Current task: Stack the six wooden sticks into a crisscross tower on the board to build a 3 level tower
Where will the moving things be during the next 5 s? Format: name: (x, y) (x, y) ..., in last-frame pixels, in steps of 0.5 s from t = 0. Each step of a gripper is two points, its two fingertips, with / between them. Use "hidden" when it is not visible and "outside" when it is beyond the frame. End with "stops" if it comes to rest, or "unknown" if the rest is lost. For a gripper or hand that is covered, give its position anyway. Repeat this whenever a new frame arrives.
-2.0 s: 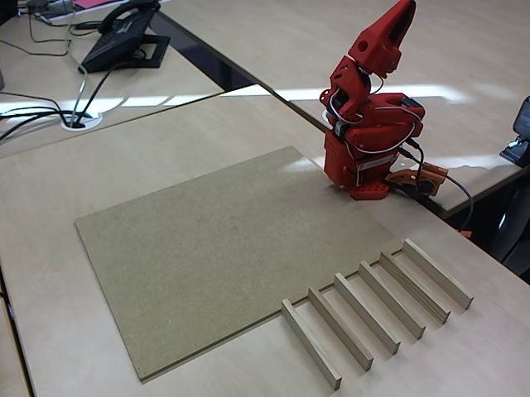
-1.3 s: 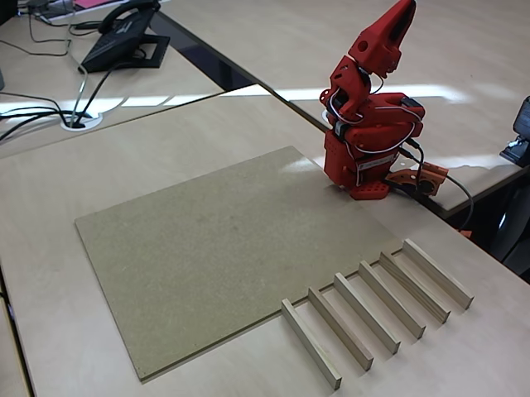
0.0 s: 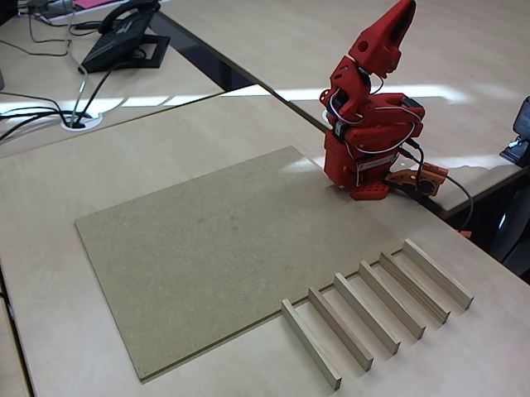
gripper: outside outside outside outside outside outside (507, 230)/(505, 231) (466, 250)/(457, 254) (454, 258)/(441, 264) (450, 266)/(436, 272) (443, 269)/(434, 273)

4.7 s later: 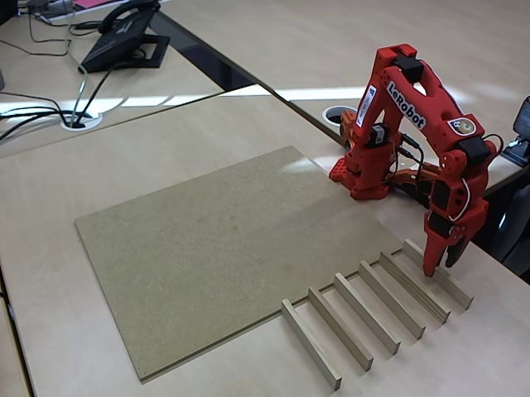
wooden stick: (438, 274) (445, 267) (445, 257) (376, 239) (273, 234) (228, 238) (218, 244) stops
gripper: (449, 268)/(435, 274) (442, 270)/(439, 271) (446, 255)/(446, 256) (379, 237)/(378, 237) (264, 229)/(263, 230) (226, 235)/(225, 235) (219, 239)/(219, 239) (220, 239)/(211, 242) (222, 236)/(202, 243) (249, 210)/(228, 216) (349, 226)/(330, 233)

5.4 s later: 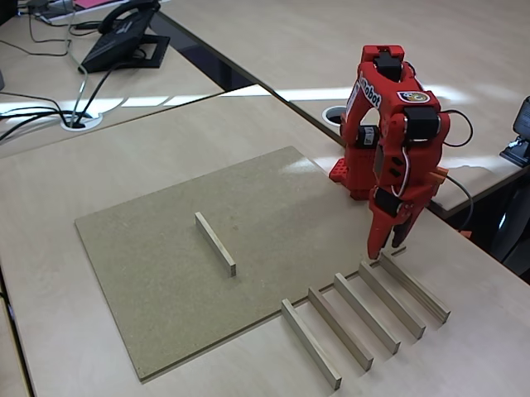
wooden stick: (415, 287) (415, 287) (415, 287) (417, 286) (421, 285) (397, 264) (373, 244) (296, 226) (277, 221) (269, 221) (267, 224)
gripper: (392, 248)/(376, 256) (416, 260)/(400, 269) (422, 271)/(407, 279) (423, 281)/(408, 289) (424, 285)/(422, 286) (424, 273)/(424, 274) (377, 244)/(377, 245) (289, 223)/(288, 223) (282, 220)/(281, 221) (275, 218)/(274, 218) (273, 220)/(271, 221)

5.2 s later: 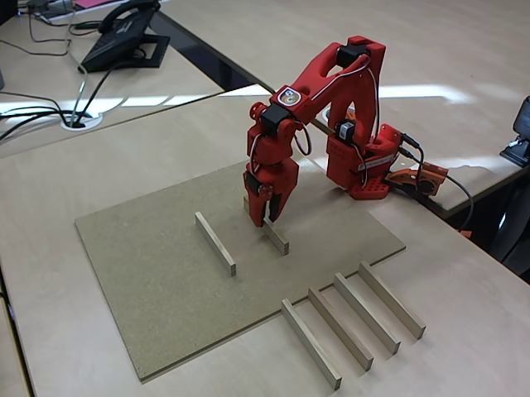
wooden stick: (392, 299) (392, 299) (392, 299) (392, 299) (392, 299) (392, 299) (393, 299) (396, 297) (398, 295) (397, 282) (337, 251)
gripper: (273, 221)/(267, 223) (274, 223)/(261, 228) (285, 214)/(259, 223) (324, 223)/(298, 231) (376, 255)/(351, 265) (400, 278)/(376, 289) (408, 290)/(388, 300) (404, 296)/(385, 305) (397, 295)/(394, 296) (397, 285)/(396, 286) (349, 255)/(348, 255)

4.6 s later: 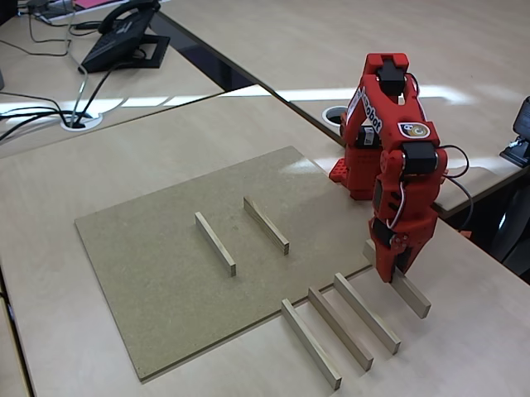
wooden stick: (397, 279) (317, 242) (254, 210) (236, 207) (230, 207) stops
gripper: (395, 279)/(394, 279) (322, 244)/(321, 244) (257, 215)/(256, 214) (241, 211)/(241, 210) (235, 211)/(235, 210) (232, 210)/(232, 210) (234, 214)/(230, 210) (231, 216)/(220, 206) (227, 210)/(210, 197) (291, 233)/(280, 230) (340, 271)/(340, 271)

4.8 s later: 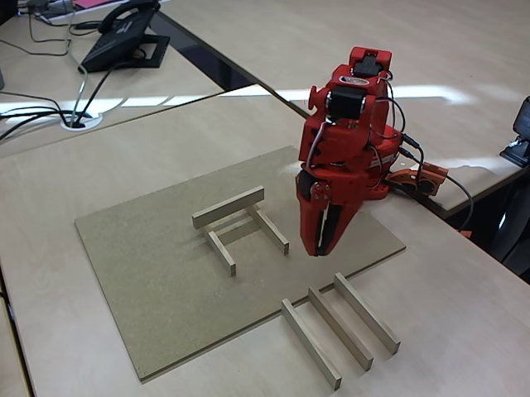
wooden stick: (367, 313) (367, 313) (367, 313) (367, 313) (369, 312) (364, 294) (342, 267) (274, 228) (256, 226) (253, 233) (247, 239)
gripper: (320, 254)/(318, 254) (359, 278)/(348, 281) (377, 280)/(358, 288) (373, 297)/(355, 306) (371, 307)/(358, 314) (374, 309)/(373, 310) (349, 271)/(348, 270) (276, 227)/(276, 227) (262, 233)/(261, 232) (258, 239)/(258, 239) (250, 245)/(250, 245)

